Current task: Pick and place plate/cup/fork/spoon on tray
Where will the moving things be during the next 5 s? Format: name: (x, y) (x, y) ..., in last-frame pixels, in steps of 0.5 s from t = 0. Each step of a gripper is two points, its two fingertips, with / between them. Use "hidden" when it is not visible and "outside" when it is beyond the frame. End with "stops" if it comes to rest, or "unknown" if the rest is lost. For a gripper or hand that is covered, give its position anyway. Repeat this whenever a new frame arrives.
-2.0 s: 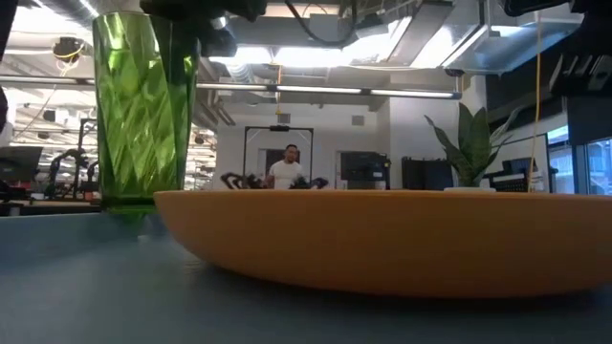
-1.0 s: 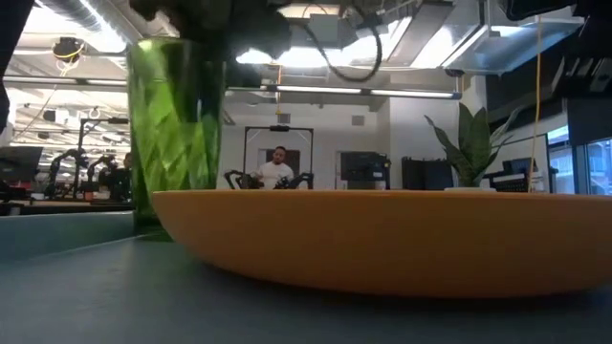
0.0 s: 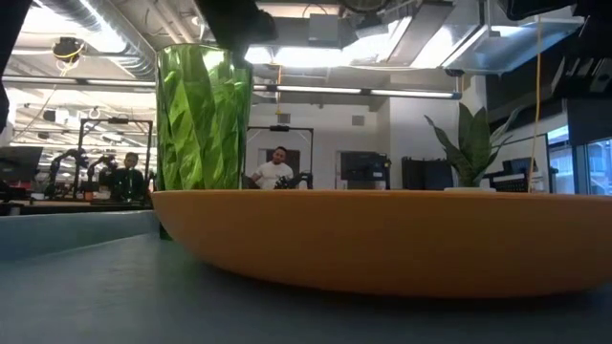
robot's left gripper: (236, 70)/(231, 65) (249, 19)/(247, 15) outside outside outside outside (253, 10)/(255, 7) (253, 3)/outside (187, 50)/(187, 50) (113, 109)/(113, 109) (123, 103)/(123, 103)
robot's right gripper: outside (594, 35)/(584, 56) (417, 60)/(423, 67) (332, 92)/(338, 98) (322, 169)/(329, 173) (322, 200)/(328, 202) (327, 182)/(332, 185) (417, 153)/(417, 155) (494, 142)/(494, 142) (538, 191)/(538, 191) (400, 145)/(400, 145)

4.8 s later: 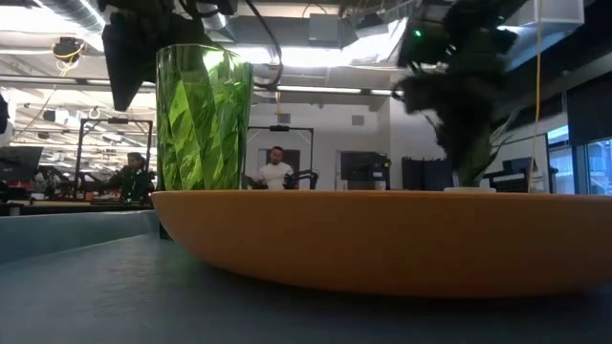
robot's left gripper: (120, 111)/(120, 111) (123, 94)/(123, 94) (125, 96)/(125, 96) (129, 98)/(129, 98) stops
robot's right gripper: (455, 173)/(455, 174) (361, 146)/(361, 146) (330, 176)/(330, 176) (324, 192)/(325, 192) (324, 199)/(331, 201) (318, 202)/(326, 204) (322, 212)/(330, 213) (319, 214)/(327, 216) (326, 204)/(334, 206) (335, 190)/(341, 193) (328, 188)/(333, 191)

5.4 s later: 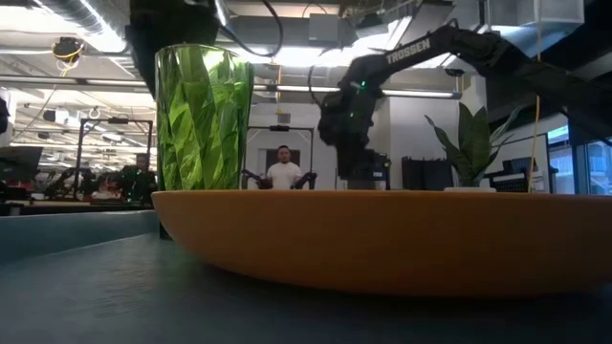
robot's left gripper: (160, 103)/(160, 103) (236, 111)/(236, 111) (290, 145)/(290, 145) (318, 187)/(318, 187) (320, 201)/(320, 201) (317, 209)/(317, 209) (319, 211)/(319, 211) (315, 179)/(315, 179) (304, 198)/(304, 198) (309, 211)/(309, 211) (319, 213)/(319, 213)
robot's right gripper: (340, 178)/(343, 180) (355, 113)/(355, 113) (381, 54)/(382, 55) (393, 25)/(393, 25) stops

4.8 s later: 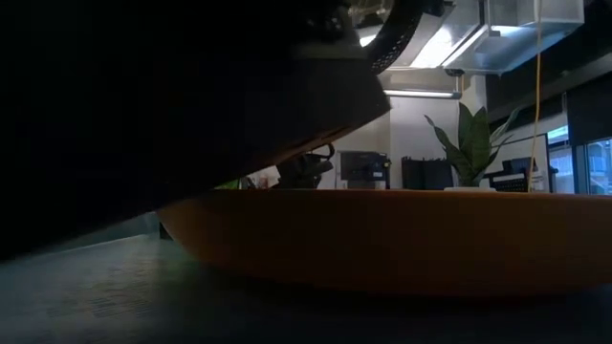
robot's left gripper: (314, 215)/(314, 215) (327, 210)/(327, 210) (308, 167)/(308, 167) (287, 83)/(287, 83) (265, 52)/(265, 52) (259, 54)/(259, 54) stops
robot's right gripper: (394, 25)/(394, 26) (394, 25)/(394, 26) (396, 31)/(396, 31) (396, 89)/(396, 89) (342, 129)/(346, 133) (329, 182)/(337, 186) (325, 208)/(333, 212) (328, 218)/(336, 221) (326, 216)/(335, 220) (326, 185)/(333, 188) (333, 195)/(340, 199)

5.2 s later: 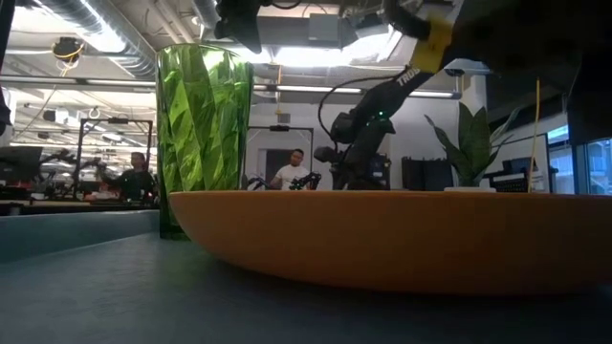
metal spoon: hidden hidden hidden (356, 181) (372, 159) (385, 106) (439, 70) (533, 90) (560, 115) hidden hidden
robot's right gripper: (333, 203)/(339, 207) (329, 209)/(336, 213) (333, 213)/(334, 214) (336, 191)/(336, 191) (360, 158)/(360, 158) (365, 102)/(365, 102) (401, 71)/(401, 71) (519, 79)/(519, 79) (565, 140)/(565, 140) outside (590, 232)/(590, 232)

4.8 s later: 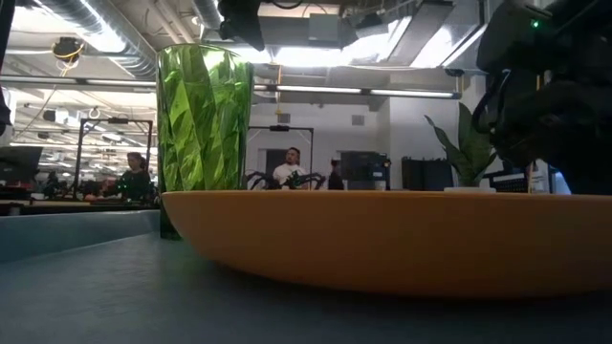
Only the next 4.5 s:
green faceted cup: (202, 140) (202, 140) (202, 140) (202, 140) (202, 140) (202, 140) (202, 137) (203, 132) (184, 145) (152, 171)
orange plate: (404, 243) (404, 243) (404, 243) (404, 243) (404, 243) (404, 243) (406, 243) (410, 244) (417, 245) (426, 246)
robot's left gripper: (263, 50)/(263, 50) (263, 50)/(263, 50) (263, 50)/(263, 50) (263, 50)/(263, 50) (215, 53)/(215, 53) (126, 12)/(126, 12) (20, 41)/(20, 41) outside (32, 61)/(32, 61) (104, 69)/(104, 69)
robot's right gripper: (599, 230)/(599, 230) (589, 232)/(591, 233) (583, 227)/(588, 230) (592, 210)/(596, 212) (576, 174)/(578, 175) (573, 174)/(574, 174) (591, 159)/(591, 160) (566, 202)/(566, 202) (539, 193)/(539, 193) (526, 185)/(526, 185)

